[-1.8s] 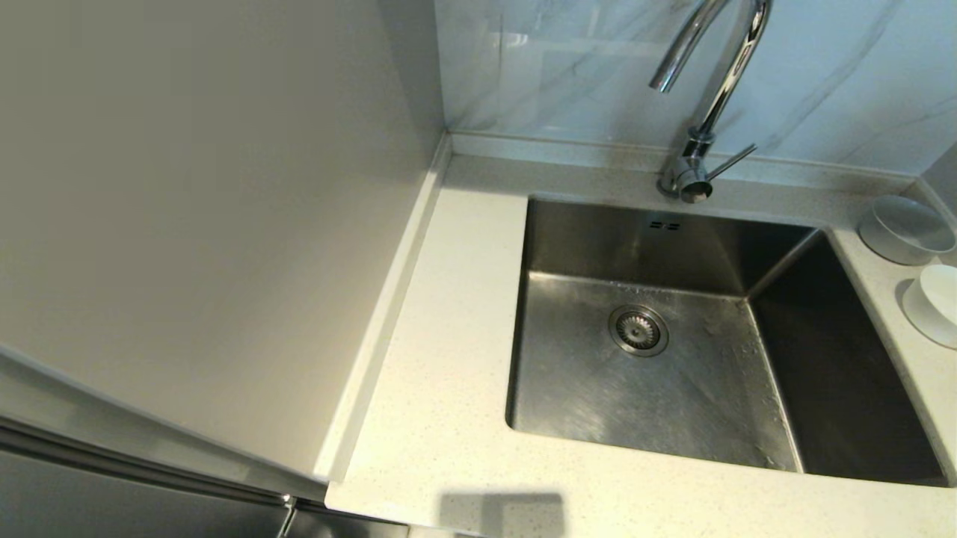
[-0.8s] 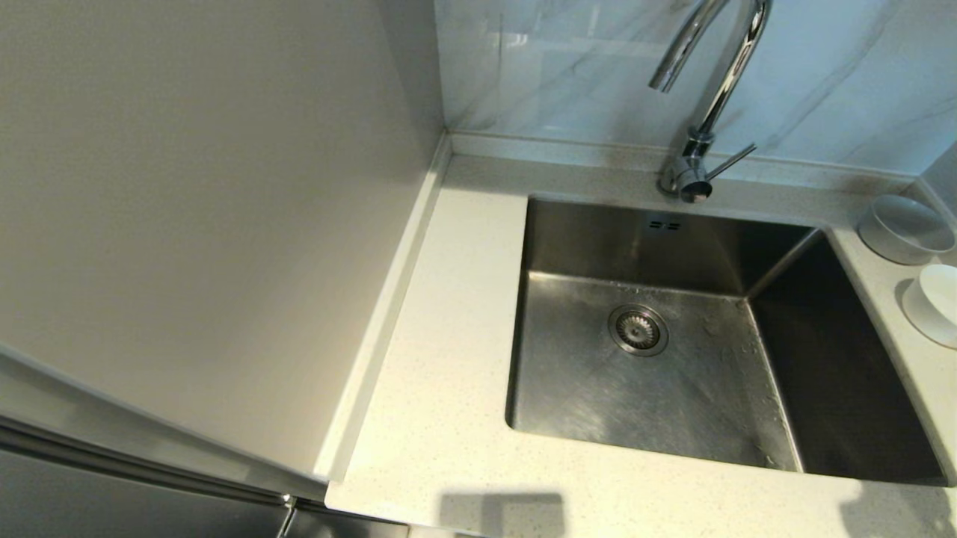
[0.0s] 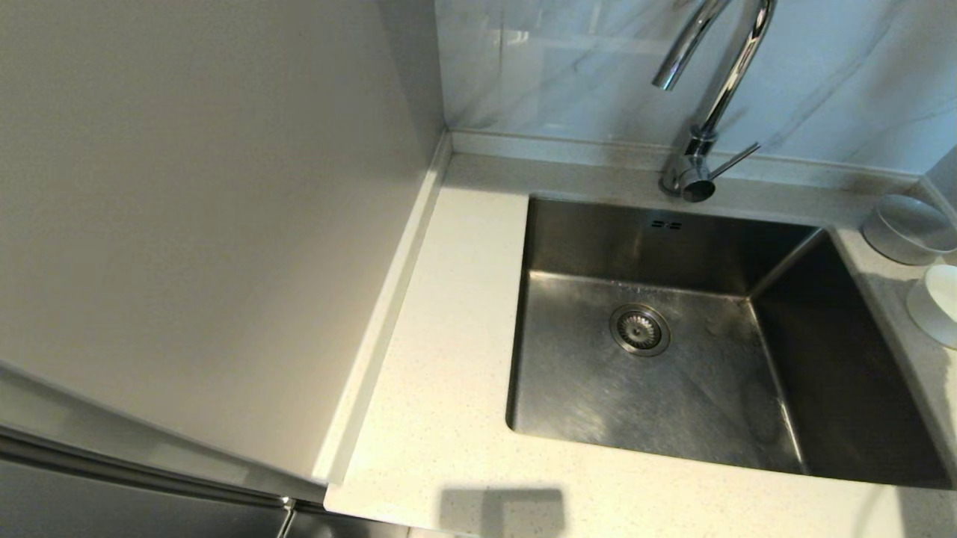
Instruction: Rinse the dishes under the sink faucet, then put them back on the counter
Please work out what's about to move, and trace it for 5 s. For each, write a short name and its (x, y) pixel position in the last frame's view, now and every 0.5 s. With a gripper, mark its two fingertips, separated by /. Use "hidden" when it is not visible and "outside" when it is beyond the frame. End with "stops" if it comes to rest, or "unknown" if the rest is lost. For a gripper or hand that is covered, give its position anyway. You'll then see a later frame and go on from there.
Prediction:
gray bowl: (908, 230) (908, 230) (908, 230) (908, 230) (908, 230) (904, 223) (888, 200) (823, 242) (758, 283) (737, 299) (732, 315)
robot's right gripper: outside (949, 235)/(950, 234) (911, 245)/(948, 226) (874, 256)/(922, 232) (864, 246)/(900, 231) (870, 235)/(872, 235) (846, 210)/(848, 210) (808, 246)/(809, 245) (736, 304)/(736, 303) (715, 313)/(716, 312) (712, 326)/(712, 325)

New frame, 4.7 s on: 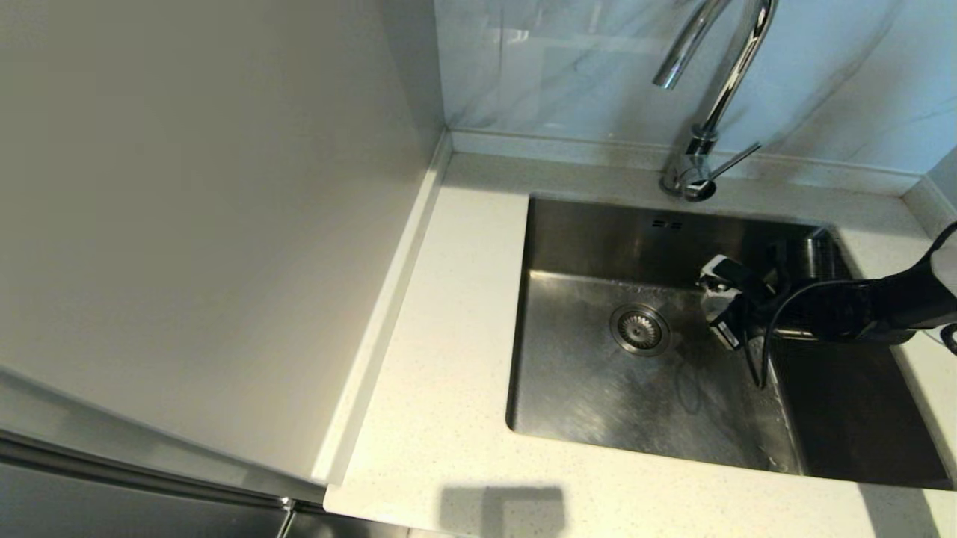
robot's right gripper: (713, 315)/(714, 314) (708, 332)/(714, 327) (703, 324)/(731, 303) (753, 284)/(796, 258) (780, 217)/(838, 189) (788, 176)/(827, 157) (786, 128)/(788, 127) (868, 142)/(870, 141) outside outside (945, 290)/outside

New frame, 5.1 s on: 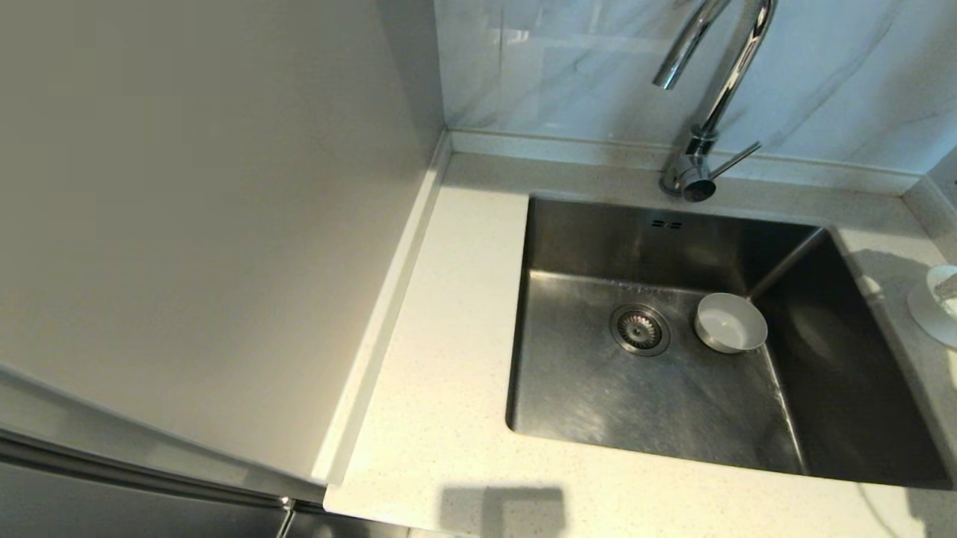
white bowl: (944, 306) (947, 299) (951, 292) (954, 279) (917, 270) (828, 286) (743, 306) (714, 313) (686, 339) (678, 343) (674, 347)
robot's right gripper: (942, 295)/outside (913, 315)/outside (909, 317)/(954, 306) (931, 291)/(934, 290) (891, 283)/(893, 282) (776, 313)/(778, 312) (715, 319)/(717, 318) (682, 338)/(684, 336) (661, 365)/(662, 363) (657, 369)/(660, 364) (651, 371)/(674, 343)

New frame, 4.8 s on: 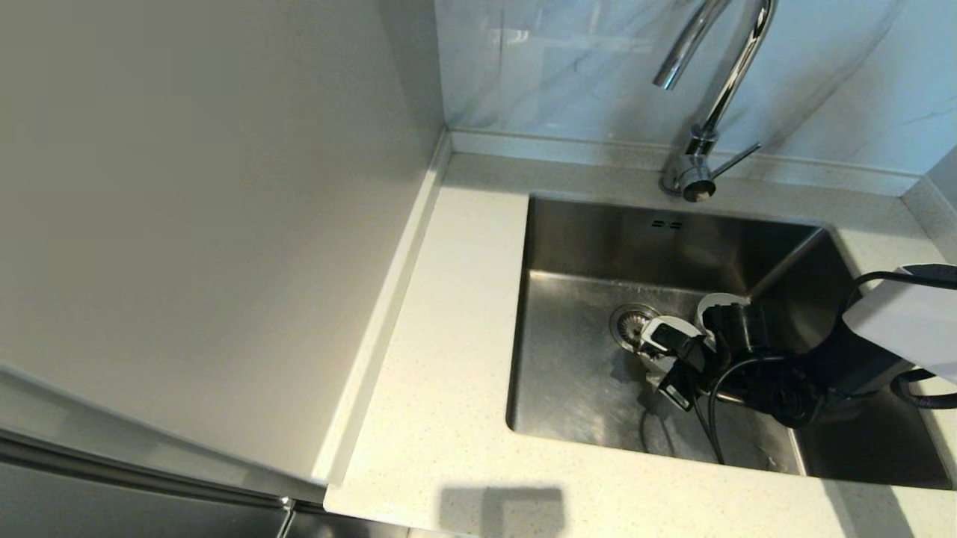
robot's right gripper: (650, 376)/(667, 354) (665, 343)/(700, 311) (787, 263)/(795, 259) (945, 252)/(947, 251) outside outside outside outside outside outside outside

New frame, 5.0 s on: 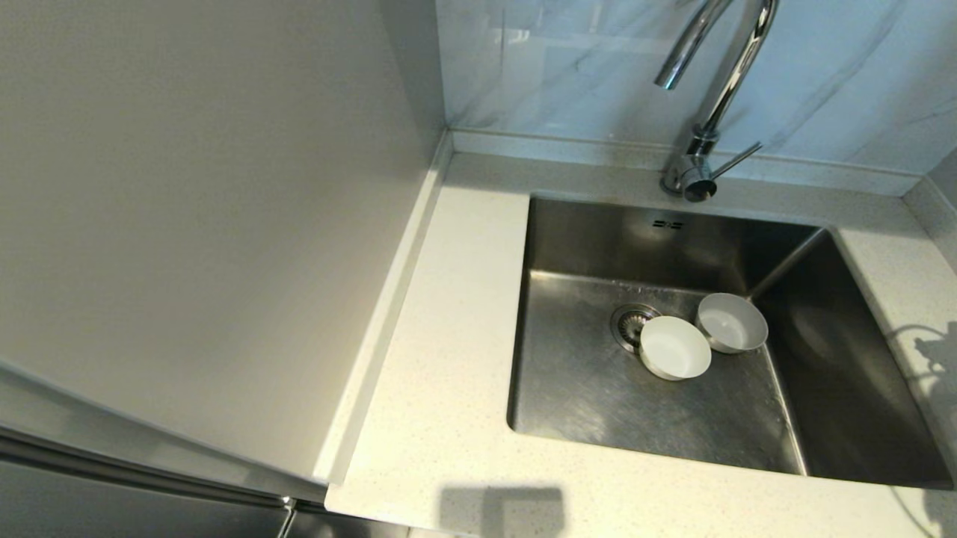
pink bowl: hidden hidden (954, 415) (805, 354) (685, 306) (637, 326) (616, 357) (611, 372) (594, 387) stops
robot's right gripper: outside outside outside (791, 387)/(792, 386) (669, 348)/(670, 347) (619, 367)/(620, 365) (605, 399)/(606, 398) (604, 413)/(607, 406) (603, 428)/(620, 389) (659, 392)/(694, 341) (802, 339)/(863, 294)

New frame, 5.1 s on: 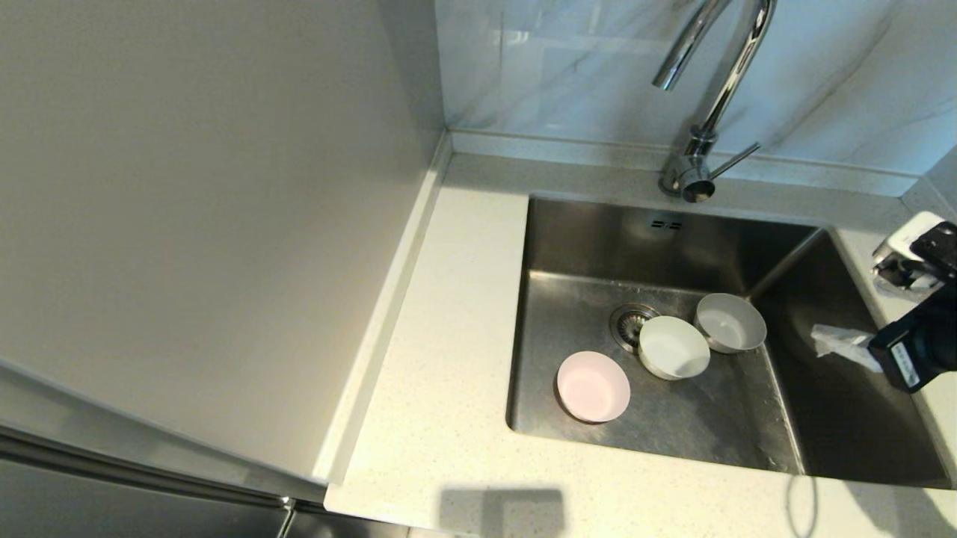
robot's right gripper: (818, 328)/(875, 288) (937, 322)/(939, 321) (883, 212)/(885, 212) (820, 150)/(822, 150) (788, 126)/(789, 126) (766, 129)/(767, 130) (754, 134)/(756, 135) (755, 146)/(756, 146) (766, 139)/(767, 139) (774, 129)/(775, 129) (766, 134)/(768, 134)

